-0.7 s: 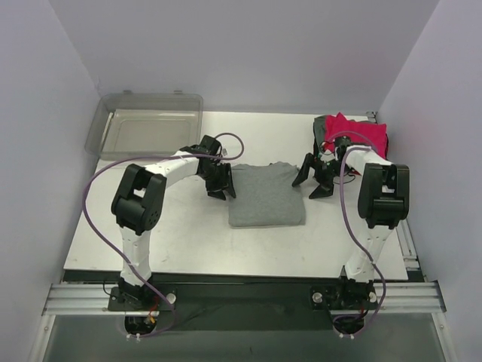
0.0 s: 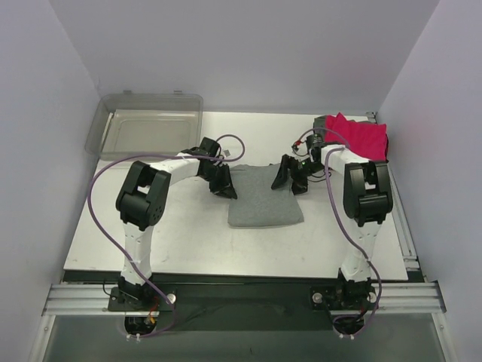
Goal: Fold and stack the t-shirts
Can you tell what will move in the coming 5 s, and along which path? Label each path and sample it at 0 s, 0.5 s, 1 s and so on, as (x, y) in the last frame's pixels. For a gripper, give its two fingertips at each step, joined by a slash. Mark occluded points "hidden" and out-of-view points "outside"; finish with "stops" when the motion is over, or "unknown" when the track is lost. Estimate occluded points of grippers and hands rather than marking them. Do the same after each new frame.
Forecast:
folded grey t-shirt: (265, 195) (266, 192) (276, 184) (290, 172) (309, 158) (328, 144) (333, 140) (335, 140) (337, 140) (340, 140) (344, 140)
robot's left gripper: (236, 198)/(236, 198) (233, 198)/(243, 194) (211, 196)/(222, 191) (213, 200)/(224, 195) (214, 202)/(225, 195) (212, 201)/(223, 194) (209, 201)/(220, 194) (209, 203)/(221, 197) (208, 204)/(220, 198) (207, 209)/(219, 203) (208, 214)/(221, 209)
robot's right gripper: (272, 188)/(284, 195) (278, 189)/(281, 191) (292, 164)/(295, 164) (304, 161)/(307, 162) (321, 126)/(325, 127) (340, 122)/(343, 124) (338, 127)/(342, 128) (343, 118)/(346, 119) (352, 123)/(356, 124) (363, 123)/(366, 124) (370, 110)/(391, 117)

